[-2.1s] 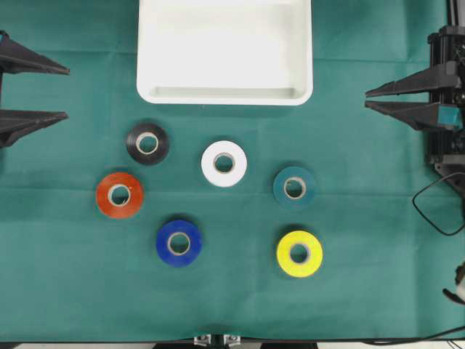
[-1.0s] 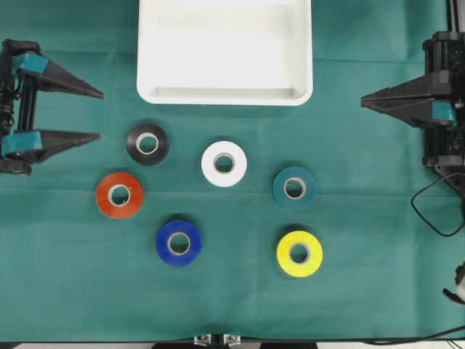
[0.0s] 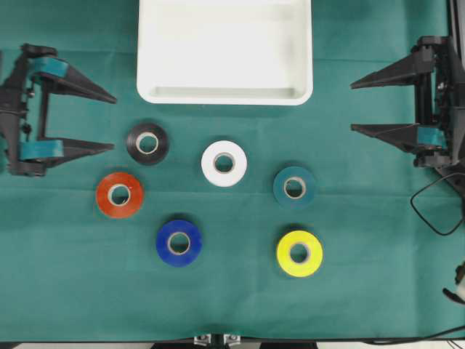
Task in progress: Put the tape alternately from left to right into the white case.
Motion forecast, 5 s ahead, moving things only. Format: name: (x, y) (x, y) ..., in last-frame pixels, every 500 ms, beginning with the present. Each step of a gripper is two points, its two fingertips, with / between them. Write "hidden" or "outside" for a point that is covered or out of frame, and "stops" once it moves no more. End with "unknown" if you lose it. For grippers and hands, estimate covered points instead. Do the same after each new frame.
robot's left gripper: (117, 96)/(111, 153) (143, 106)/(138, 159) (159, 114)/(155, 165) (164, 119)/(161, 168) stops
robot's right gripper: (358, 133)/(355, 82) (330, 137)/(329, 89) (304, 142)/(304, 96) (280, 149)/(281, 106) (272, 151)/(273, 110) (272, 152)/(274, 110) (281, 165)/(281, 123) (292, 182)/(291, 141) (301, 184)/(301, 144) (301, 186)/(301, 148) (295, 188)/(297, 152)

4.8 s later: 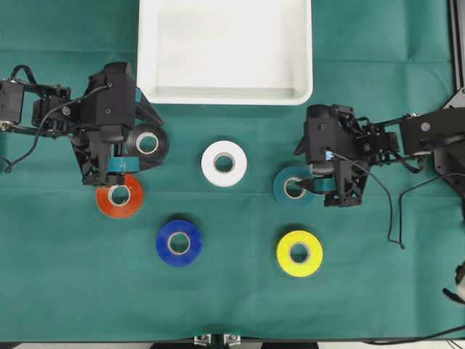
teal tape roll: (294, 188) (295, 187) (295, 185) (296, 179) (293, 170) (291, 127) (282, 68) (279, 43) (277, 27) (276, 14) (273, 17)
robot's right gripper: (297, 188)/(298, 151) (291, 187)/(293, 152) (290, 177)/(290, 162) (291, 173)/(292, 160) (290, 166)/(290, 152) (287, 119)/(290, 106) (283, 57)/(289, 44) (271, 18)/(278, 7) (277, 4)/outside (276, 4)/outside (268, 14)/outside

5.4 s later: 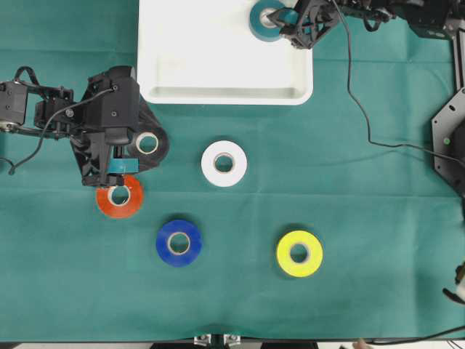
robot's left gripper: (160, 121)/(157, 169) (160, 121)/(157, 169) (160, 121)/(157, 169) (160, 122)/(157, 169) (160, 123)/(157, 170) (152, 132)/(153, 178) (149, 135)/(150, 180) (149, 142)/(151, 185) (150, 138)/(153, 179) (151, 152)/(152, 160) (150, 156)/(150, 159)
robot's right gripper: (267, 17)/outside (256, 48)/(274, 8) (257, 101)/(267, 56) (267, 128)/(271, 82) (268, 140)/(270, 93) (272, 180)/(268, 133) (271, 185)/(267, 139) stops

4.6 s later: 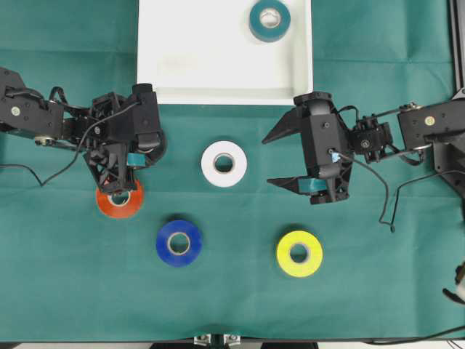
black tape roll: (146, 144) (149, 149) (157, 146) (162, 131) (186, 86) (225, 65) (252, 53) (259, 55) (262, 62) (266, 68) (268, 71)
robot's left gripper: (151, 154)/(152, 157) (152, 159)/(152, 162) (160, 159)/(160, 162) (162, 145)/(163, 148) (189, 95)/(189, 98) (229, 71)/(229, 74) (257, 67)/(257, 70) (261, 67)/(261, 71) (264, 54)/(258, 98) (251, 59)/(245, 102) (219, 73)/(215, 117)

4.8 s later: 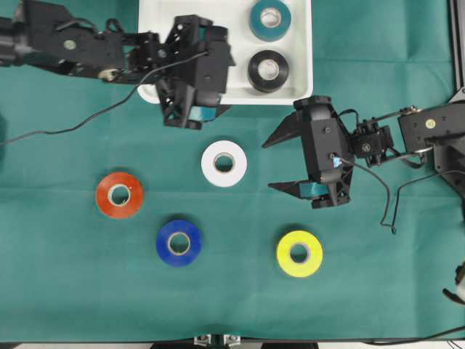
blue tape roll: (179, 243) (179, 243) (179, 243) (179, 243) (179, 243) (179, 243) (179, 243) (179, 243) (183, 240) (198, 231) (211, 200)
robot's left gripper: (236, 63)/(230, 108) (202, 96)/(199, 139) (197, 104)/(195, 147) (196, 106)/(194, 148) (190, 107)/(187, 150) (182, 110)/(179, 151) (178, 110)/(175, 151) (175, 110)/(173, 151) (175, 110)/(172, 151) (173, 111)/(170, 152) (172, 115)/(169, 156)
robot's right gripper: (272, 190)/(267, 144) (272, 190)/(267, 144) (272, 190)/(267, 144) (271, 196)/(265, 150) (242, 214)/(237, 168) (216, 241)/(208, 195) (191, 245)/(188, 201) (178, 248)/(176, 205) (181, 232)/(180, 217) (189, 225)/(188, 209) (210, 194)/(210, 178)

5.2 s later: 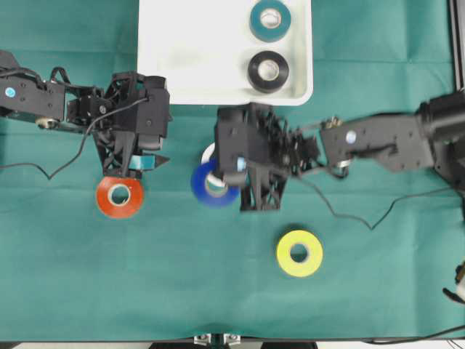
blue tape roll: (215, 184) (218, 110) (222, 55) (226, 42) (225, 44) (223, 51) stops
robot's right gripper: (212, 175)/(213, 159) (217, 97)/(221, 82) (226, 33)/(233, 20) (227, 32)/(234, 20) (226, 34)/(233, 22) (219, 47)/(238, 12) (219, 47)/(238, 12) (223, 57)/(241, 20) (252, 90)/(265, 50) (276, 121)/(285, 80) (289, 149)/(293, 107)

